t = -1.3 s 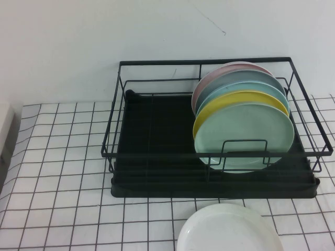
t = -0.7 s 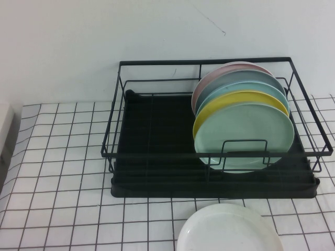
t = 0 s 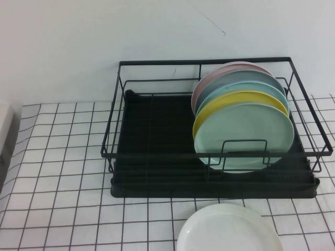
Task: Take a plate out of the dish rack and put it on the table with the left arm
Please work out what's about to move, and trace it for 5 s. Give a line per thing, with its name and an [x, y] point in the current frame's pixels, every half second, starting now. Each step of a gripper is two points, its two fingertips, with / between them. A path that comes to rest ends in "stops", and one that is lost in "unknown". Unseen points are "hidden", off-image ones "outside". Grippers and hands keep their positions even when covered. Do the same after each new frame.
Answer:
mint green plate: [244, 138] [244, 138] [244, 138] [244, 138] [244, 138] [244, 138] [244, 138] [252, 121] [263, 100] [263, 136] [239, 220]
robot's left gripper: outside [19, 234]/[19, 234] [70, 154]/[70, 154] [211, 129]/[211, 129] [234, 123]/[239, 141] [245, 112]/[250, 130] [243, 111]/[250, 128] [240, 124]/[242, 129] [255, 86]/[258, 92] [237, 89]/[242, 93] [205, 217]/[210, 220]

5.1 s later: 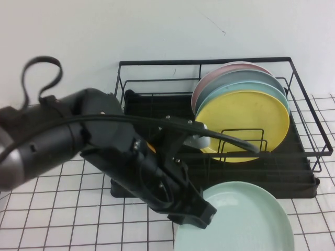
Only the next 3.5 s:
mint green plate: [234, 237] [233, 241] [232, 245] [231, 249] stops
robot's left gripper: [209, 229]/[214, 232] [213, 233]/[218, 235] [206, 228]/[230, 240] [192, 190]/[211, 203] [160, 169]/[160, 169] [132, 205]/[132, 205] [36, 204]/[37, 204] outside

